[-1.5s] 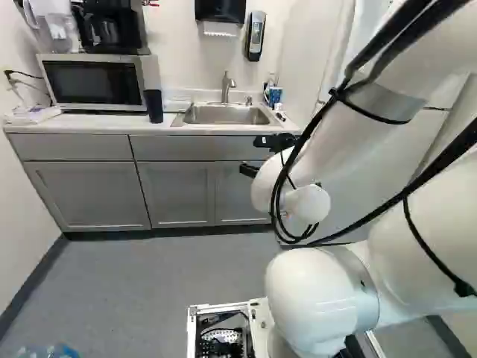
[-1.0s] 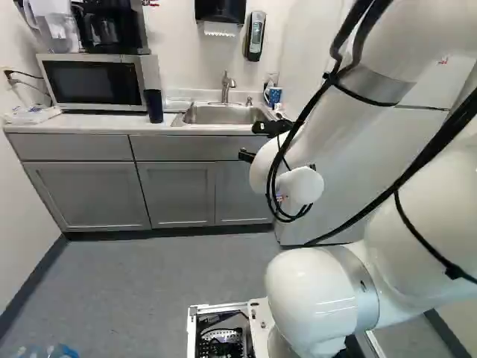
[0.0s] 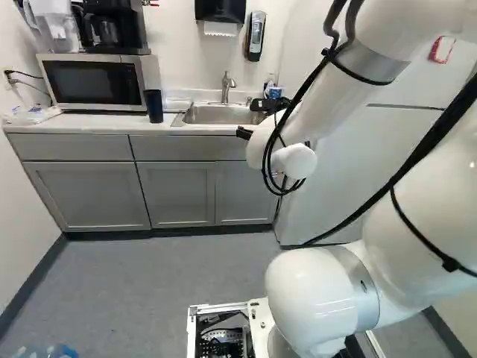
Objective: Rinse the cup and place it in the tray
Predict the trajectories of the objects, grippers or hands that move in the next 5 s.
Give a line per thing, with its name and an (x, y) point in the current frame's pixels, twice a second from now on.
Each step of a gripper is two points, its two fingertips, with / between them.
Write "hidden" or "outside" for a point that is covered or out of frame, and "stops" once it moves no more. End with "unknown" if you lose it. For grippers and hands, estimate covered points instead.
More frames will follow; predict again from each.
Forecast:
black gripper with orange tips: (238, 133)/(280, 134) (238, 123)/(280, 125) (238, 113)/(280, 115) (238, 104)/(279, 105) (238, 97)/(279, 99) (238, 91)/(279, 92) (238, 85)/(279, 87) (238, 80)/(279, 82) (238, 75)/(279, 76) (238, 69)/(279, 71) (238, 65)/(280, 66)

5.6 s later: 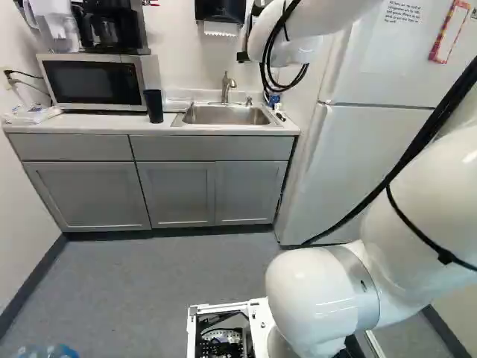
metal faucet handle: (226, 77) (226, 77) (226, 77) (226, 77) (226, 77) (226, 77) (227, 77) (235, 78) (250, 79) (268, 80) (290, 82)
black gripper with orange tips: (238, 59)/(280, 60) (239, 54)/(281, 57) (240, 50)/(282, 52) (241, 45)/(283, 47) (241, 41)/(283, 43) stops

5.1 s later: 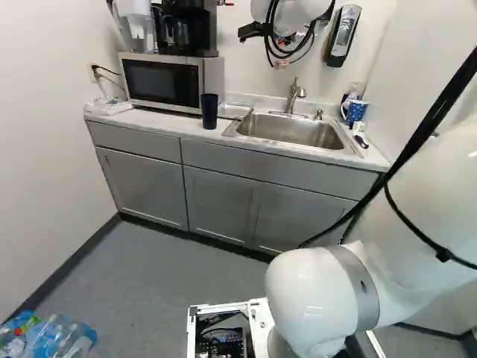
metal faucet handle: (294, 83) (300, 85) (302, 86) stops
black gripper with orange tips: (241, 40)/(283, 42) (241, 40)/(283, 42) (241, 40)/(283, 42) (241, 40)/(283, 42) (246, 40)/(288, 43) (255, 43)/(296, 45) (265, 49)/(307, 51) (276, 64)/(317, 66) (284, 73)/(324, 76) stops

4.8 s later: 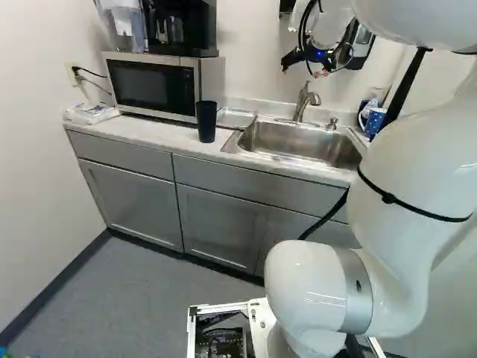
black gripper with orange tips: (285, 74)/(325, 76) (284, 75)/(323, 77) (281, 77)/(319, 80) (279, 81)/(316, 83) (278, 85)/(314, 86) (277, 84)/(312, 86) (279, 84)/(313, 85) (279, 82)/(313, 84) (279, 78)/(313, 80) (279, 78)/(313, 80) (274, 78)/(309, 81)

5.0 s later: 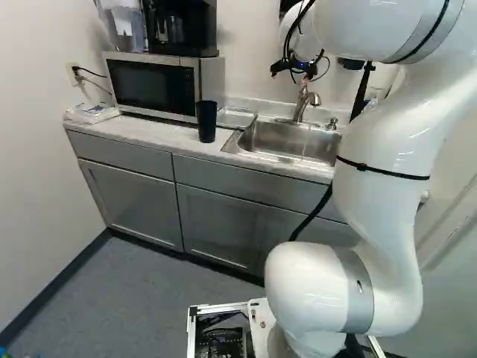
black gripper with orange tips: (274, 78)/(309, 81) (269, 82)/(306, 84) (264, 86)/(302, 88) (268, 98)/(306, 101) (275, 113)/(312, 116) (285, 114)/(322, 117) (285, 114)/(322, 117) (274, 113)/(311, 116) (263, 113)/(300, 116) (251, 112)/(287, 115) (238, 112)/(273, 113)

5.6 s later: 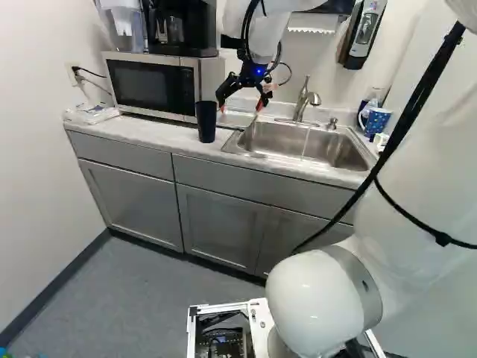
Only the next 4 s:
black gripper with orange tips: (222, 112)/(257, 112) (209, 113)/(244, 110) (195, 116)/(230, 110) (192, 117)/(227, 112) (190, 118)/(225, 114) stops

